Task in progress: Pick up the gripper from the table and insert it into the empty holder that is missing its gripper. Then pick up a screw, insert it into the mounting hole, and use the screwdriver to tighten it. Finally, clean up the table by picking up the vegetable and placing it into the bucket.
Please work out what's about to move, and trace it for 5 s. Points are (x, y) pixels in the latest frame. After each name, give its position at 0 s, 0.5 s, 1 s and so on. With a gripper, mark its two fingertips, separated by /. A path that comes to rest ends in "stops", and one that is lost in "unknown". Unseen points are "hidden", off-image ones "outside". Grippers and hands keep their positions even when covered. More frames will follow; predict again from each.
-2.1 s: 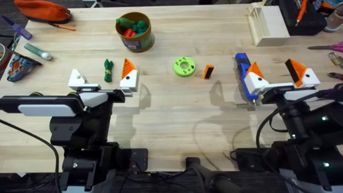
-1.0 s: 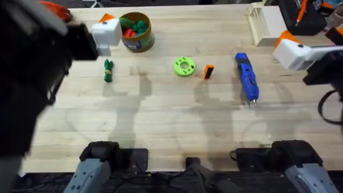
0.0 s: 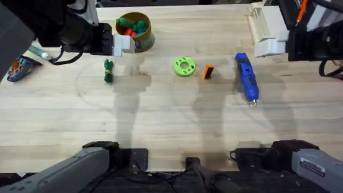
left gripper: (72, 48)/(128, 47) (62, 54)/(111, 56) (78, 62)/(118, 67) (91, 66)/(109, 72) (93, 66)/(106, 73) (78, 45)/(101, 54) (48, 40)/(96, 40) (68, 53)/(122, 52) (57, 63)/(126, 60) (47, 64)/(124, 58) (47, 46)/(122, 41)

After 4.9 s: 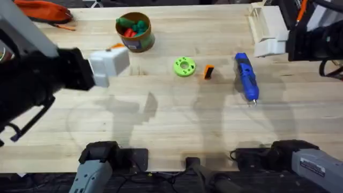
left gripper: (44, 50)/(121, 43) (62, 36)/(127, 38) (85, 50)/(143, 56) (96, 56)/(150, 66) (114, 58)/(164, 82) (142, 72)/(179, 110) (145, 77)/(180, 115) stops

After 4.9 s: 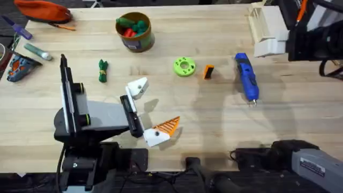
right gripper: (260, 52)/(313, 53) (260, 52)/(313, 53) (260, 54)/(313, 55) (249, 62)/(295, 67) (231, 56)/(269, 65) (214, 59)/(250, 63) (204, 62)/(237, 66) (198, 65)/(227, 68) (197, 69)/(223, 71) (199, 70)/(220, 72) (201, 70)/(217, 72)

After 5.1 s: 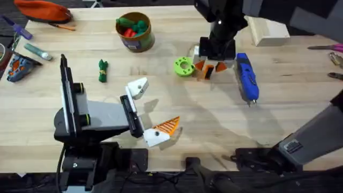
orange gripper finger with black pad: (208, 72) (208, 72) (208, 72) (208, 72) (208, 59) (204, 46) (188, 42) (185, 64) (184, 74) (180, 78) (176, 82)
right gripper: (202, 70)/(216, 72) (204, 71)/(213, 73) (205, 72)/(212, 73) (205, 72)/(211, 73) (206, 59)/(212, 61) (202, 47)/(210, 51) (189, 43)/(195, 51) (191, 66)/(194, 73) (191, 77)/(194, 81) (187, 79)/(190, 85) (183, 80)/(186, 88)

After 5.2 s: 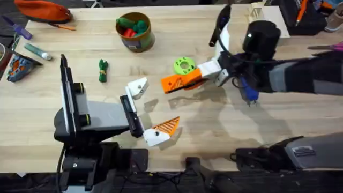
orange gripper finger with black pad: (175, 84) (169, 83) (166, 86) (163, 90) (161, 91) (160, 91) (160, 90) (159, 90) stops
right gripper: (182, 81)/(185, 89) (176, 80)/(179, 89) (173, 82)/(177, 90) (171, 85)/(175, 94) (169, 87)/(173, 95) (168, 87)/(172, 95) (167, 87)/(171, 95) (167, 86)/(171, 94) stops

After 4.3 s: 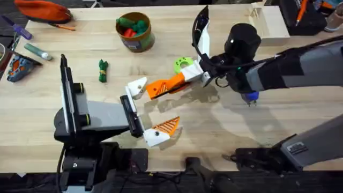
orange gripper finger with black pad: (159, 88) (157, 89) (156, 89) (153, 88) (151, 86) (148, 86) (146, 86) stops
right gripper: (166, 85)/(170, 93) (165, 84)/(169, 93) (164, 84)/(168, 93) (161, 84)/(165, 93) (158, 82)/(162, 91) (155, 81)/(159, 91) (152, 81)/(156, 91) (151, 81)/(155, 91) stops

